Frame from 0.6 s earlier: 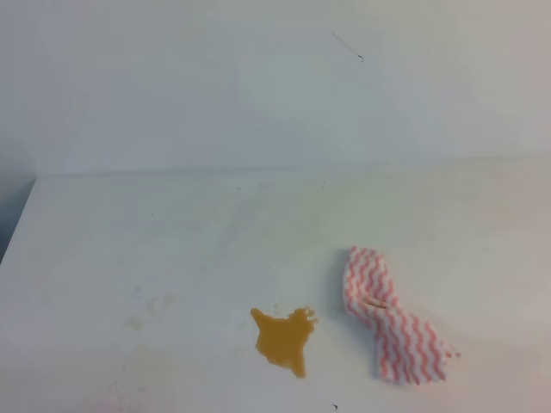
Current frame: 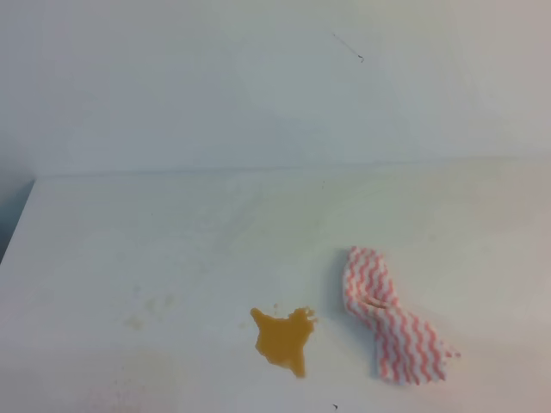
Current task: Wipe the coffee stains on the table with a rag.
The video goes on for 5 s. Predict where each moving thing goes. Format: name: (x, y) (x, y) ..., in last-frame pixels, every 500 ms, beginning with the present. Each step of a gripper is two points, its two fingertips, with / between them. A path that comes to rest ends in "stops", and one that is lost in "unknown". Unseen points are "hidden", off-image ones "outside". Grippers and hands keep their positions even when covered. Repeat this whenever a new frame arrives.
pink and white striped rag: (393, 322) (393, 322) (393, 322) (393, 322) (393, 322) (393, 322) (393, 322) (392, 320) (390, 310) (385, 309) (352, 312)
robot's right gripper: outside outside outside outside outside outside (534, 219)/(535, 220) (389, 292)/(426, 293) (357, 304)/(402, 295) (381, 306)/(422, 291) (353, 321)/(369, 317)

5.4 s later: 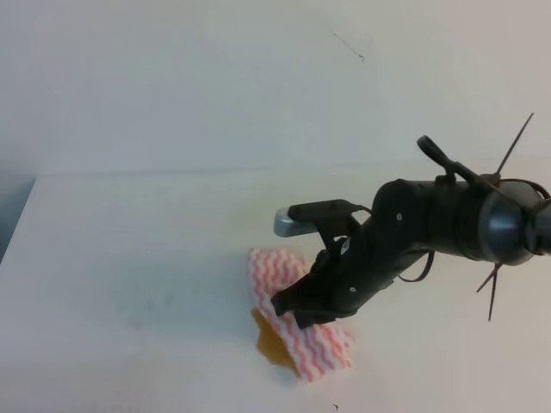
pink and white striped rag: (300, 313) (259, 328) (303, 311) (351, 303) (387, 306) (395, 320) (395, 330) stops
robot's right gripper: (299, 317)/(304, 315) (263, 345)/(269, 343) (323, 315)/(328, 314) (350, 248)/(355, 246) (375, 222)/(403, 209) (418, 179)/(433, 171) (511, 191)/(512, 191) outside outside outside outside

